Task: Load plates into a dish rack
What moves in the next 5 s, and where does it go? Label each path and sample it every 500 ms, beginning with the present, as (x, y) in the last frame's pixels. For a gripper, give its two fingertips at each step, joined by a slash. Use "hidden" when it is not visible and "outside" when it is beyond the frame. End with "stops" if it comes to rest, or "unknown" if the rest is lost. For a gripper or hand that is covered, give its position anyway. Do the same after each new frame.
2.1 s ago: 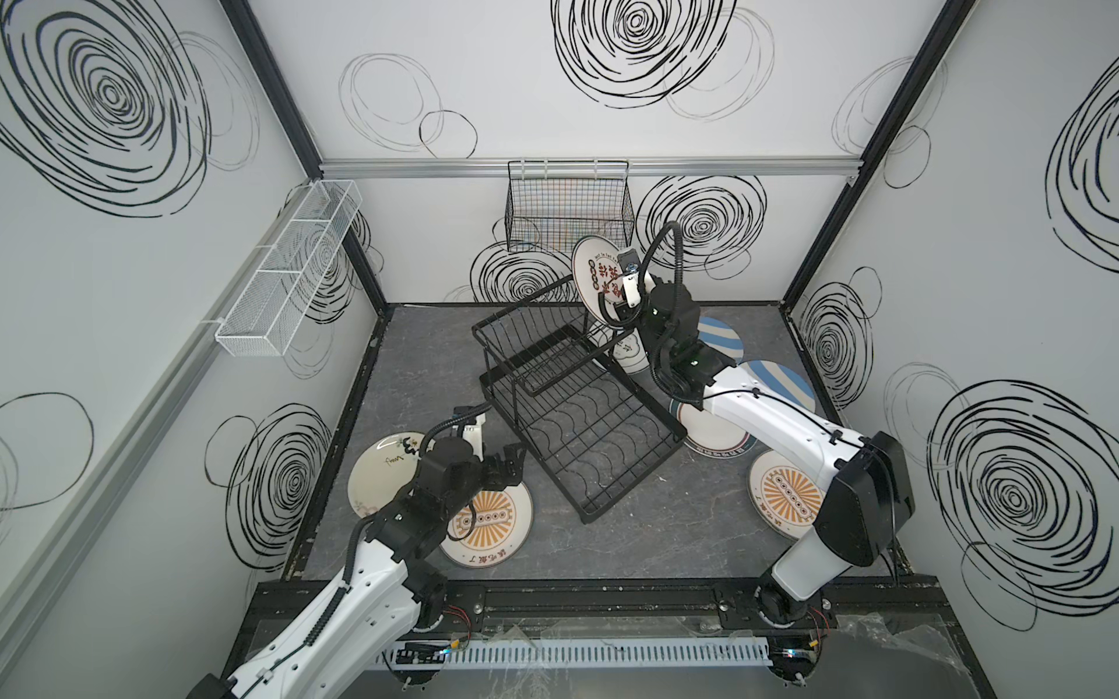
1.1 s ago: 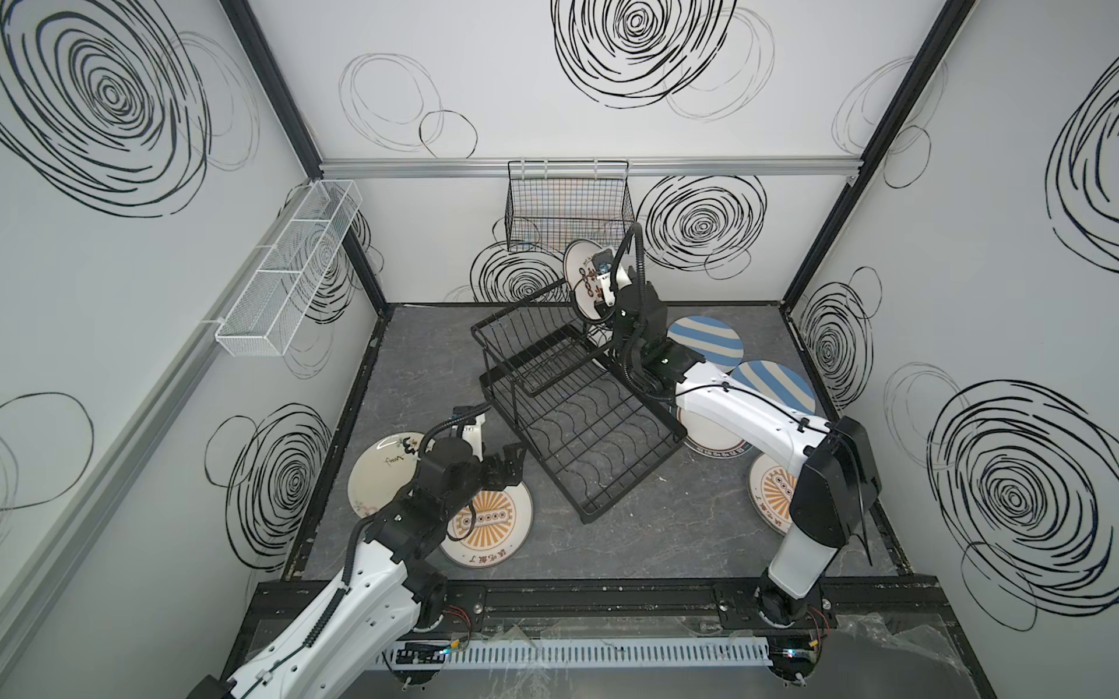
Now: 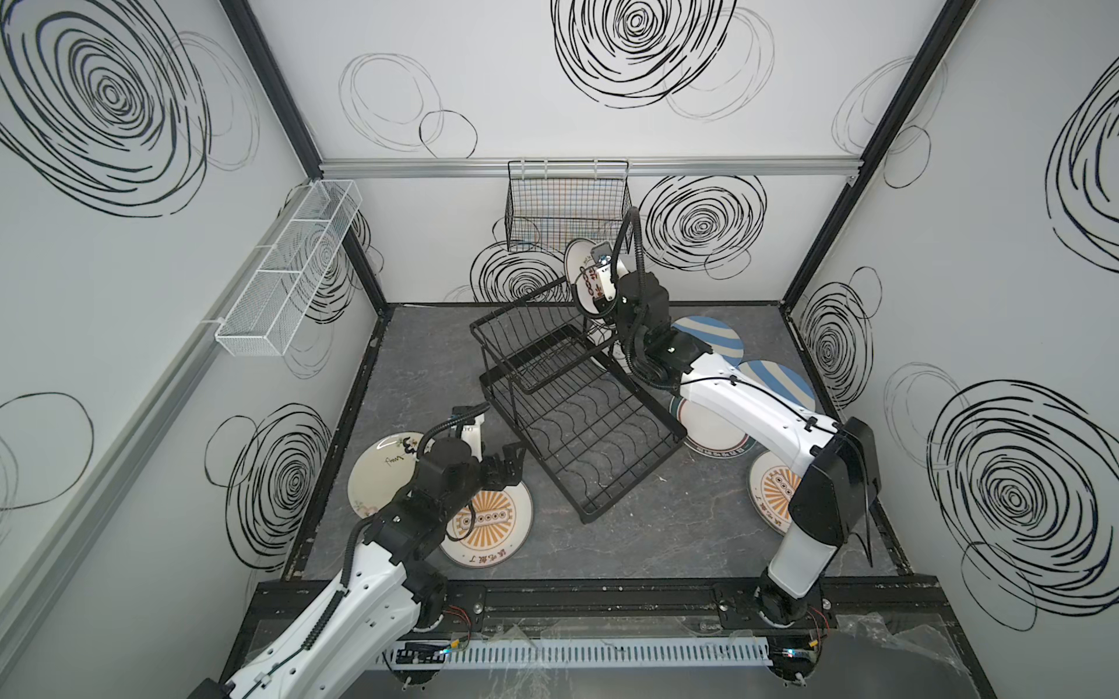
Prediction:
robot's right gripper: (618, 269)/(620, 267) (621, 251)/(624, 250) (621, 260)/(624, 259) (620, 263)/(623, 261) (618, 250)/(621, 248) (623, 267)/(627, 266) (626, 267)/(629, 266) (614, 270)/(617, 269) (602, 272)/(630, 261) (669, 285)/(720, 276) (651, 357)/(691, 347)

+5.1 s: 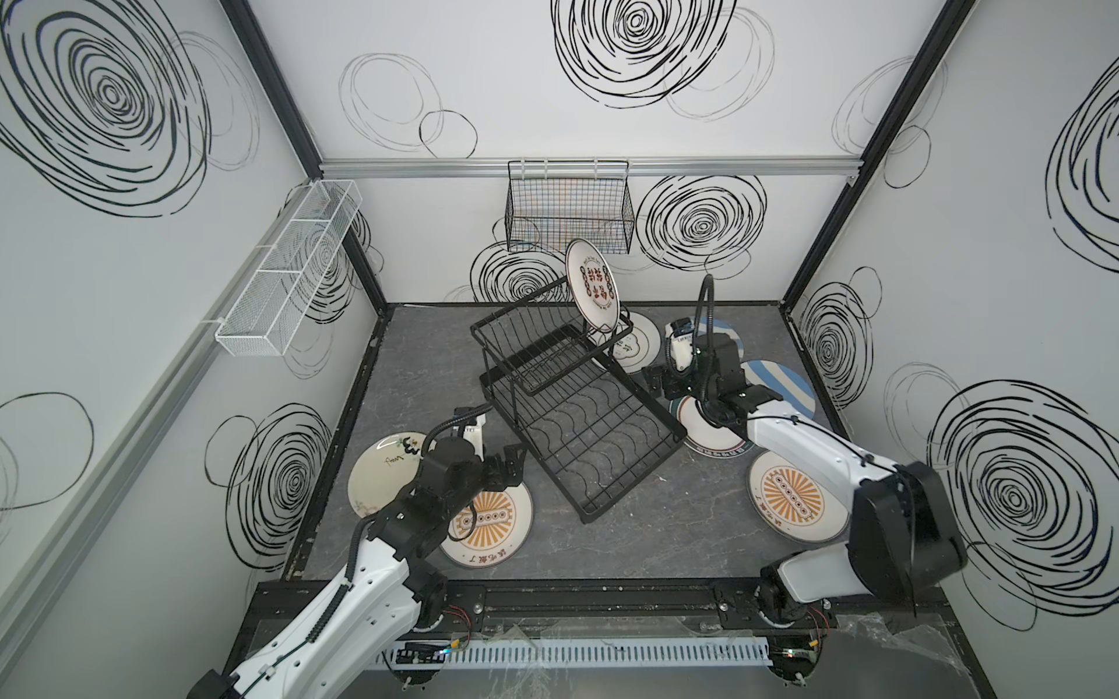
white plate with red characters: (593, 285) (593, 285) (583, 281) (574, 280) stops
orange sunburst plate: (799, 495) (799, 495) (799, 495) (799, 495) (799, 495) (799, 495) (799, 495) (801, 496) (783, 495) (750, 493) (715, 496)
robot's left gripper: (484, 447)/(524, 446) (485, 450)/(524, 449) (485, 450)/(525, 449) (485, 451)/(524, 450) (486, 452)/(526, 451) (510, 459)/(550, 466) (506, 451)/(545, 456) stops
robot's right gripper: (642, 371)/(679, 361) (614, 383)/(646, 373) (594, 381)/(623, 369) (574, 381)/(602, 368) (603, 382)/(638, 372) (684, 424)/(728, 431) (718, 457)/(762, 479) (719, 469)/(761, 493) (703, 467)/(744, 490) (670, 463)/(708, 482) (635, 468)/(669, 483)

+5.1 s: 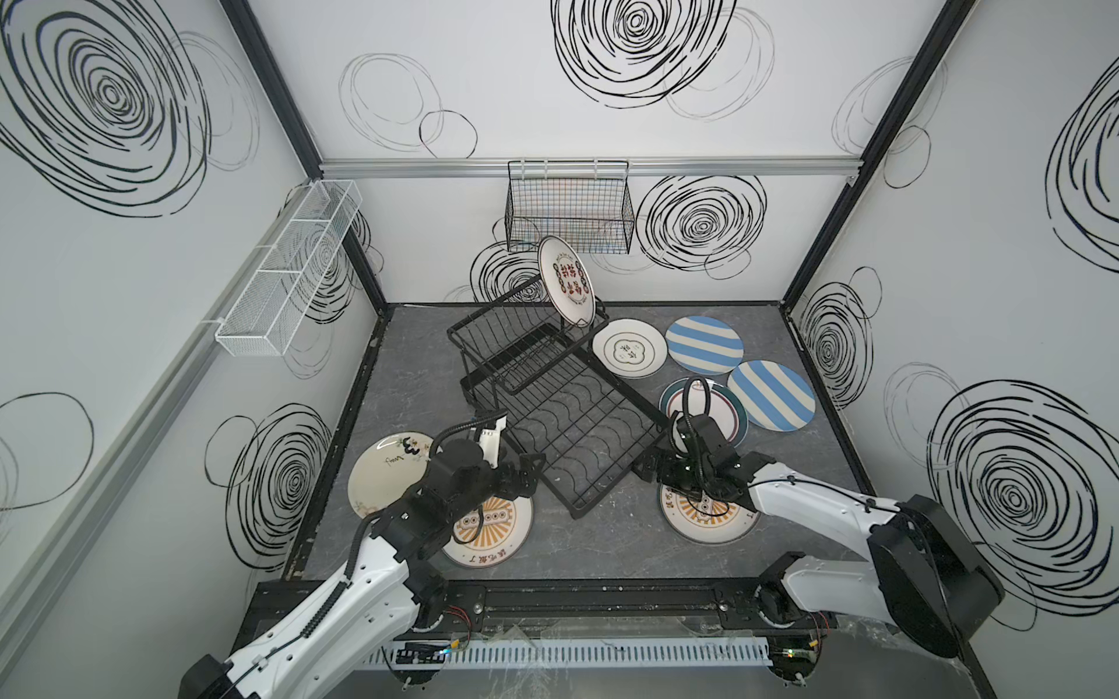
orange sunburst plate: (708, 496) (698, 497) (691, 499) (691, 498) (690, 498) (689, 498) (677, 493) (666, 489) (685, 466) (707, 433) (697, 384)
robot's right gripper: (631, 470)/(665, 484) (616, 470)/(648, 480) (637, 466)/(673, 477) (714, 470)/(750, 491) (726, 488)/(749, 507) (715, 494)/(733, 510) (707, 495)/(718, 505) (705, 500)/(708, 502) (720, 488)/(722, 490) (750, 431)/(753, 432) (738, 370)/(741, 370)

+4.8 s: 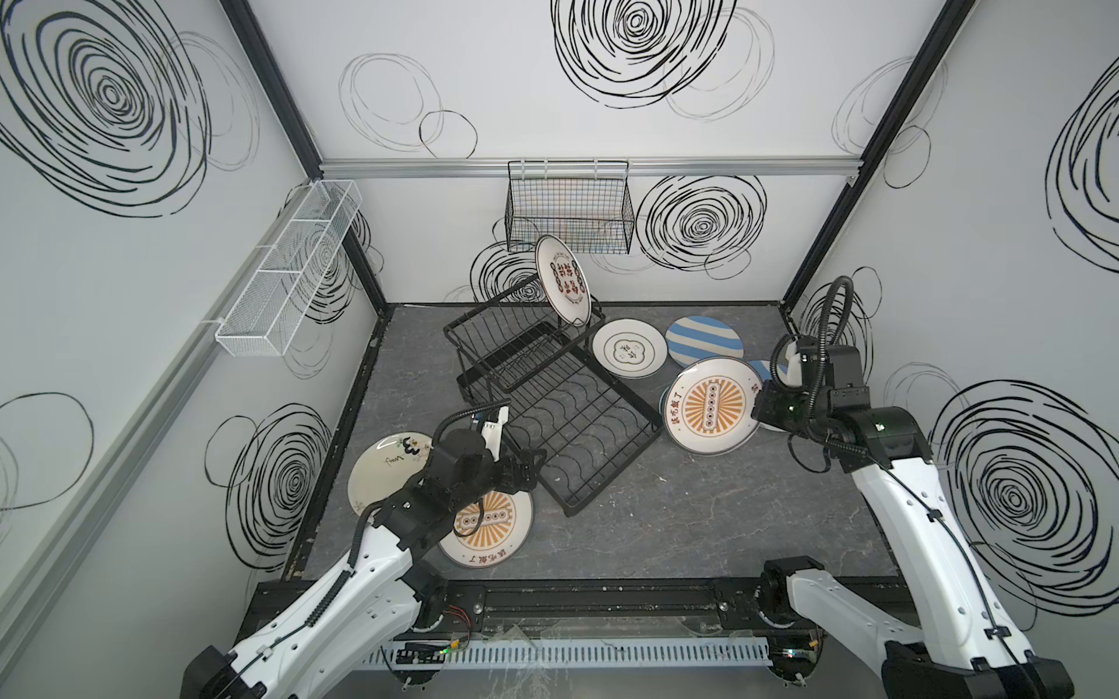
orange sunburst plate: (713, 405) (662, 351) (605, 296) (569, 276) (562, 276) (556, 278) (557, 275) (559, 273) (558, 278) (551, 283) (549, 283)
robot's right gripper: (755, 399)/(758, 400) (697, 317)/(701, 317) (636, 284)/(640, 284) (600, 284)/(604, 283) (592, 281)/(595, 280) (587, 282)/(591, 281) (589, 272)/(592, 271) (589, 275)/(593, 274) (588, 280)/(591, 279) (578, 285)/(581, 284) (573, 277)/(576, 276)

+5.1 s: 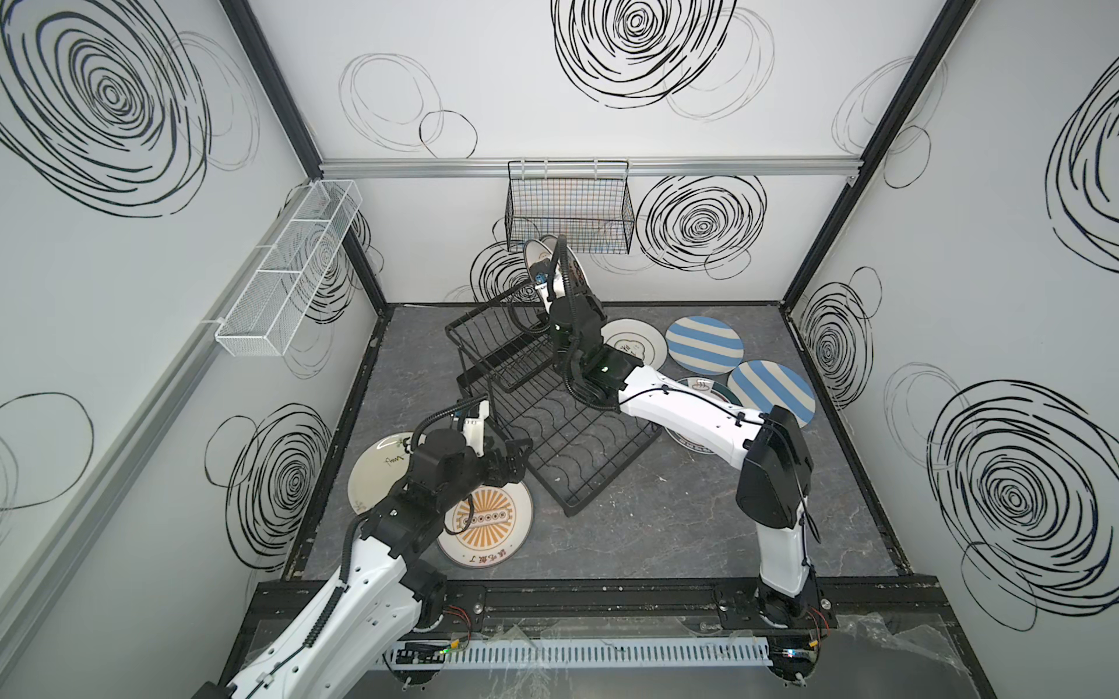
green-rimmed plate: (703, 416) (703, 416) (703, 416) (703, 416) (703, 416) (703, 416) (703, 416) (703, 416) (701, 416) (711, 413) (728, 392)
robot's right gripper: (571, 278)/(574, 277) (564, 280)/(580, 273) (564, 278)/(609, 261) (680, 306)/(725, 305) (726, 421)/(761, 438) (738, 449)/(754, 466) (728, 444)/(741, 459) (731, 441)/(741, 453) (735, 436)/(737, 439) (741, 429)/(743, 431) (777, 409)/(780, 410)

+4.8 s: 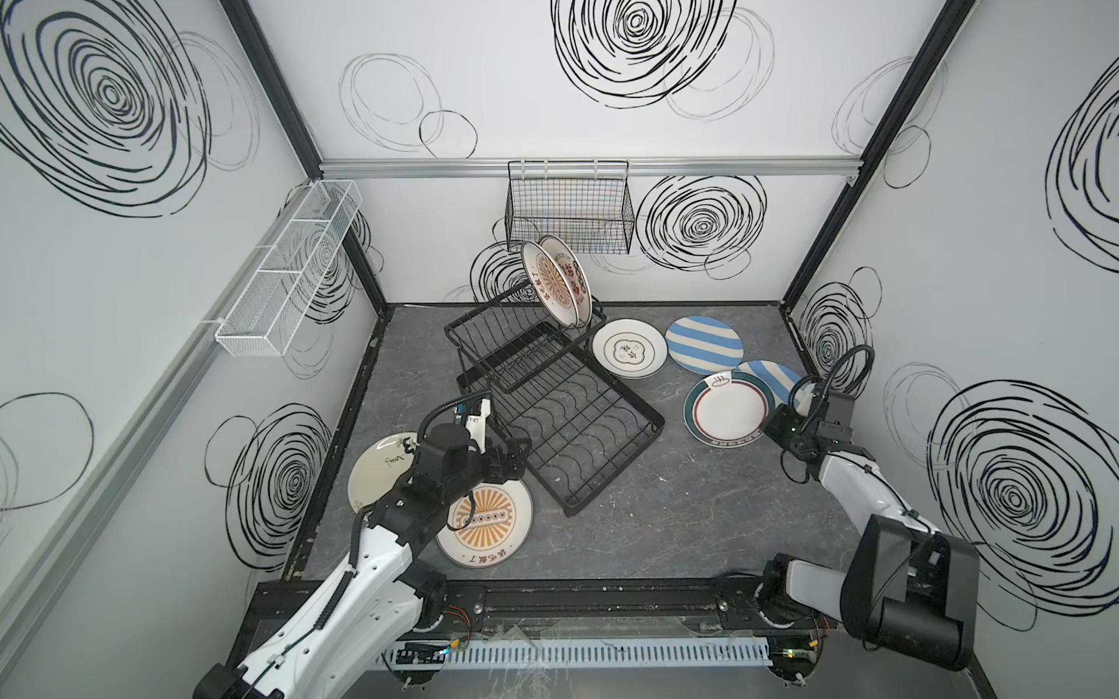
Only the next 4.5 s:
green-rimmed plate: (729, 409) (727, 367) (668, 316) (625, 297) (586, 287) (548, 276) (540, 276) (540, 278) stops
robot's right gripper: (766, 418)/(768, 420) (767, 370)/(769, 372) (720, 313)/(723, 313) (639, 306)/(643, 305) (594, 287)/(598, 286) (576, 278)/(579, 277) (576, 278)/(578, 277) (576, 277)/(579, 277) (564, 278)/(567, 277) (565, 274)/(568, 273)

